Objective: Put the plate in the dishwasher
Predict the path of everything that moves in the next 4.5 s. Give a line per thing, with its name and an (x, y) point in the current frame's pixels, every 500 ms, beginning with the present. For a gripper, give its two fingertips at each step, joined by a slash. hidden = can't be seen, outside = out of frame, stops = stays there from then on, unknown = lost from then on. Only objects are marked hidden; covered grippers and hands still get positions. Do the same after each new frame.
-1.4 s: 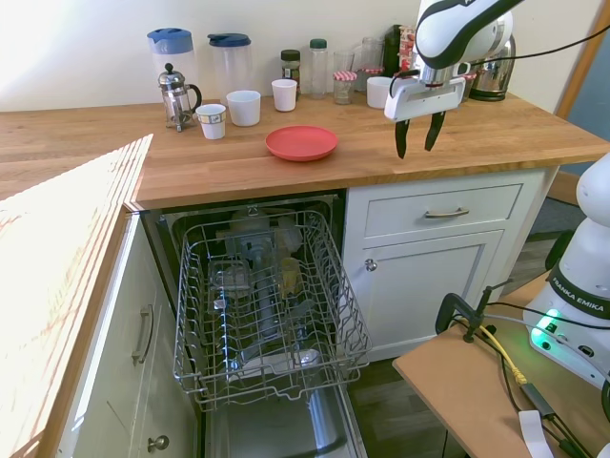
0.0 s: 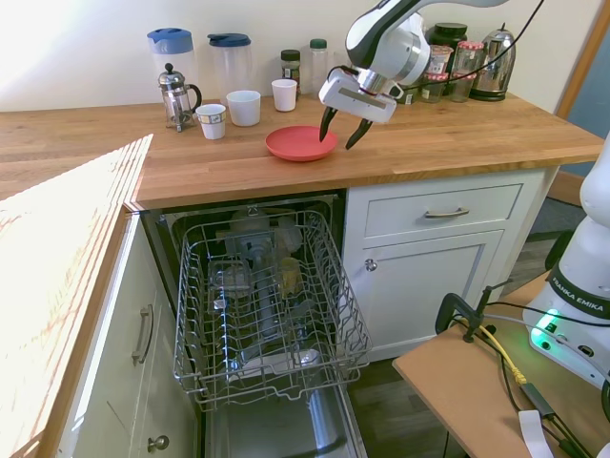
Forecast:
red plate: (301, 143) (296, 144) (290, 144) (287, 143) (257, 122) (233, 166) (232, 240) (245, 294) (243, 304) (251, 321)
gripper: (351, 145)/(325, 139) (339, 146)/(318, 140) (331, 147)/(318, 144) (322, 138)/(321, 138) (294, 99)/(294, 99) (222, 122)/(222, 122) (238, 191)/(238, 191) (220, 262)/(220, 262) (205, 269)/(205, 269) (223, 287)/(223, 287)

